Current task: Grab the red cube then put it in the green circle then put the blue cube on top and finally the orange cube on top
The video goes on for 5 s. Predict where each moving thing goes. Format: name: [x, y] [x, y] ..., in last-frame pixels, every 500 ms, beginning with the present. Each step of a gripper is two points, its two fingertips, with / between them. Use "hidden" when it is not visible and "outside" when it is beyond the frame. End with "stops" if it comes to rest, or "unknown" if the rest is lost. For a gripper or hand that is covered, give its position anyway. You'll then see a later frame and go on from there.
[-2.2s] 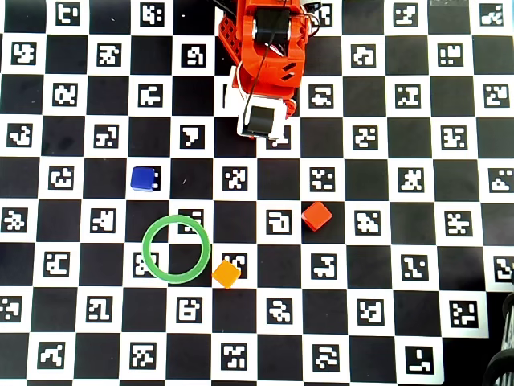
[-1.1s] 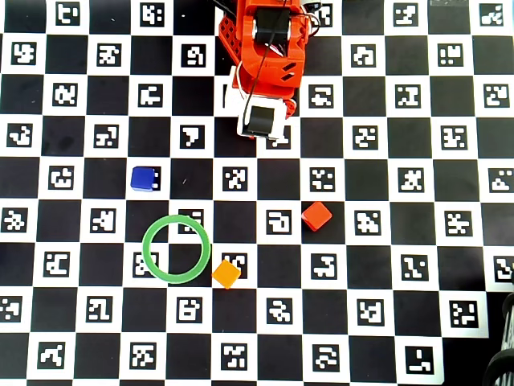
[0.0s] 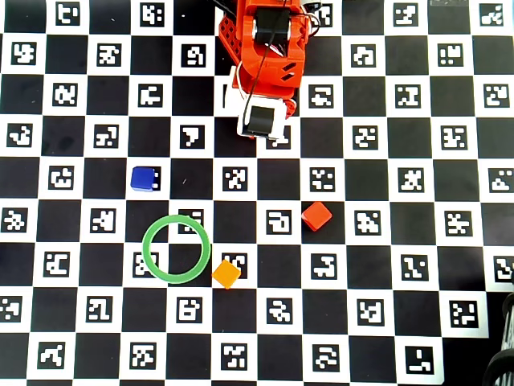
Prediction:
red robot gripper: [251, 138]/[255, 138] [262, 143]/[267, 145] [304, 124]/[312, 134] [336, 163]/[338, 202] [337, 182]/[338, 229] [329, 196]/[333, 246] [320, 201]/[324, 249] [317, 204]/[328, 256] [312, 206]/[340, 250] [311, 206]/[332, 238] [309, 207]/[324, 226]

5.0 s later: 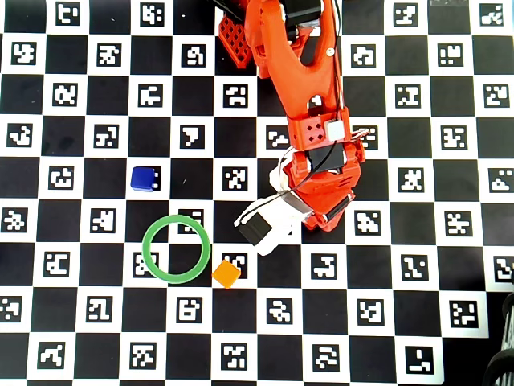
red robot gripper: [309, 207]/[324, 226] [296, 206]/[306, 228] [223, 209]/[226, 234] [204, 222]/[206, 246] [185, 235]/[186, 259] [180, 237]/[181, 261] [179, 237]/[180, 260] [178, 236]/[179, 259] [177, 236]/[178, 265] [176, 234]/[176, 274] [173, 225]/[172, 274]

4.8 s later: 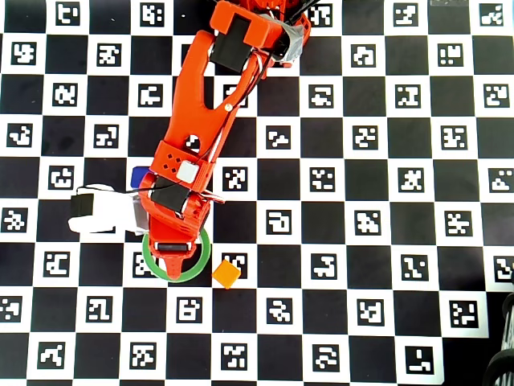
red robot gripper: [174, 232]/[173, 278] [172, 215]/[169, 268] [156, 173]/[152, 227] [141, 161]/[137, 209] [141, 170]/[138, 220] [141, 169]/[138, 209] [141, 169]/[138, 199] [137, 170]/[134, 195] [143, 181]/[142, 206] [176, 206]/[178, 233] [181, 224]/[183, 250]

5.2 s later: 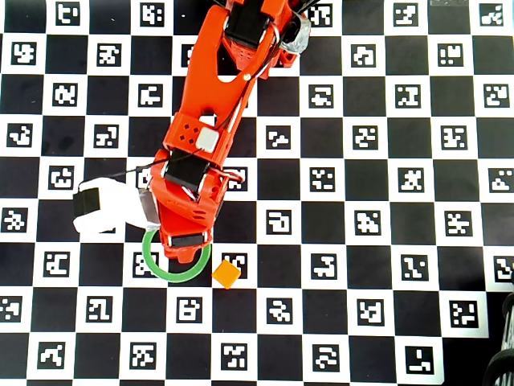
red robot gripper: [183, 231]/[186, 257] [173, 233]/[176, 258] [175, 232]/[177, 257] [174, 232]/[176, 257] [171, 231]/[172, 266] [171, 226]/[171, 277] [212, 227]/[210, 285] [244, 245]/[242, 304] [237, 262]/[235, 316] [231, 264]/[227, 315] [230, 264]/[218, 314]

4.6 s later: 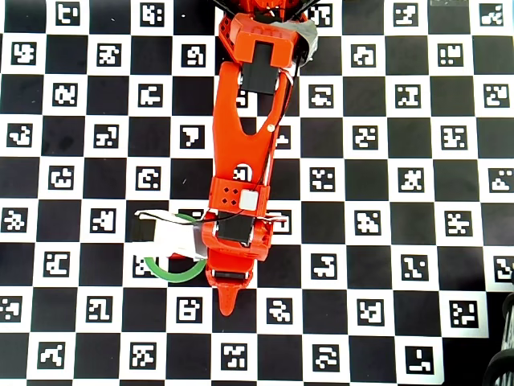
red robot gripper: [230, 264]/[226, 314] [230, 264]/[216, 314] [230, 265]/[209, 315] [230, 267]/[209, 314] [227, 266]/[213, 298] [226, 264]/[217, 286] [214, 248]/[209, 271] [195, 223]/[195, 249] [184, 216]/[185, 244] [177, 222]/[178, 249] [171, 227]/[171, 254]

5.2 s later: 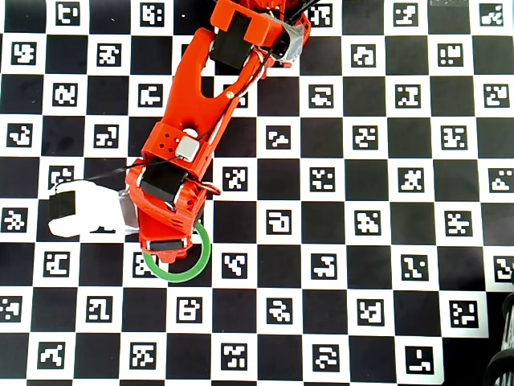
red robot gripper: [168, 229]/[169, 257] [168, 230]/[168, 257] [168, 230]/[169, 257] [169, 230]/[169, 267] [169, 224]/[169, 282] [200, 203]/[202, 242] [230, 181]/[234, 201] [261, 160]/[267, 161] [259, 151]/[265, 151] [256, 143]/[262, 143] [255, 143]/[261, 143]

